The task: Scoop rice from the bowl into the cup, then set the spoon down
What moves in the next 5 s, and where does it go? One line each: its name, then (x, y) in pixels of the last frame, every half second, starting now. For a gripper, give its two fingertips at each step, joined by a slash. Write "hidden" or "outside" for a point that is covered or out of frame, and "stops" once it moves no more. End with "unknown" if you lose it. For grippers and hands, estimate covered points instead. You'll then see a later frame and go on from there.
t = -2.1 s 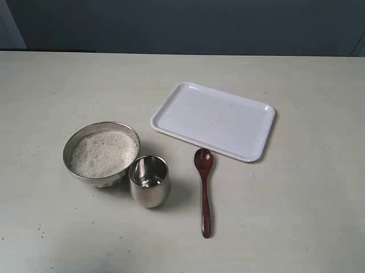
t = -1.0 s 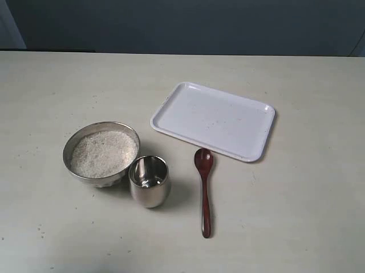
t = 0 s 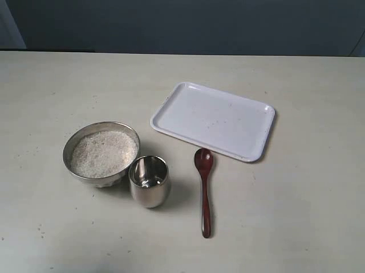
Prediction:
dark red wooden spoon: (205, 192) (205, 192) (205, 192) (205, 192) (204, 192) (203, 192) (205, 195) (206, 169) (189, 129) (159, 117) (140, 126)
robot's right gripper: outside (275, 144)/(275, 144) (217, 192)/(217, 192) (208, 197)/(209, 197) (192, 199)/(213, 194) (195, 213)/(213, 209) (200, 213)/(208, 212) (213, 196)/(221, 193) (214, 131)/(221, 124) (178, 130)/(180, 121) (170, 127)/(168, 117)

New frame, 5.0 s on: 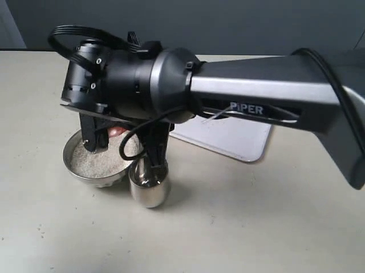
dark red wooden spoon: (140, 126) (138, 132) (135, 138) (133, 140) (132, 145) (132, 147) (134, 147) (137, 144) (141, 141) (146, 139) (150, 140)
robot's right gripper: (170, 127)/(168, 117) (163, 125)/(161, 116) (157, 131)/(154, 122) (148, 122)/(144, 114) (147, 131)/(143, 123) (146, 138)/(142, 130) (150, 141)/(146, 133) (150, 138)/(146, 130) (160, 139)/(157, 132) (166, 137)/(164, 129) (174, 143)/(172, 134)

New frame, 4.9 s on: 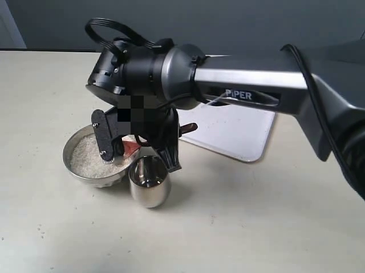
dark red wooden spoon: (150, 142) (149, 134) (148, 115) (164, 118) (183, 146) (188, 159) (184, 153) (184, 151) (184, 149) (190, 159) (189, 160)
robot's right gripper: (173, 143)/(170, 134) (174, 135)/(171, 127) (171, 120)/(169, 111) (189, 128)/(188, 119) (207, 158)/(207, 148) (214, 171)/(214, 160) (208, 163)/(208, 152) (209, 161)/(209, 150) (209, 159)/(210, 149) (216, 169)/(217, 158) (209, 167)/(209, 156)

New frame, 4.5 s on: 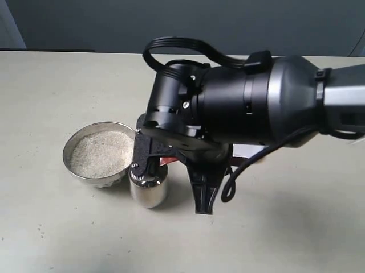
dark red wooden spoon: (190, 159) (189, 160) (189, 160) (188, 161) (187, 162) (198, 122) (224, 99) (219, 114) (221, 120) stops
robot's right gripper: (216, 169)/(217, 158) (209, 167)/(209, 156) (213, 166)/(213, 155) (208, 166)/(208, 155) (205, 166)/(205, 155) (218, 141)/(221, 132) (252, 117)/(257, 110) (232, 137)/(236, 131) (231, 137)/(236, 131) (234, 140)/(239, 134) (231, 143)/(241, 132)

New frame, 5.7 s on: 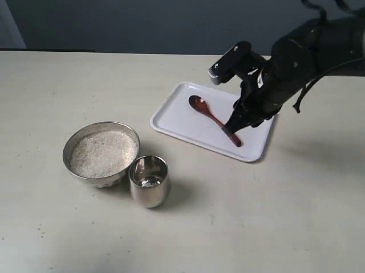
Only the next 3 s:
robot's right gripper: (242, 122)/(253, 112) (245, 101)/(245, 101) (259, 39)/(259, 39) outside outside outside outside

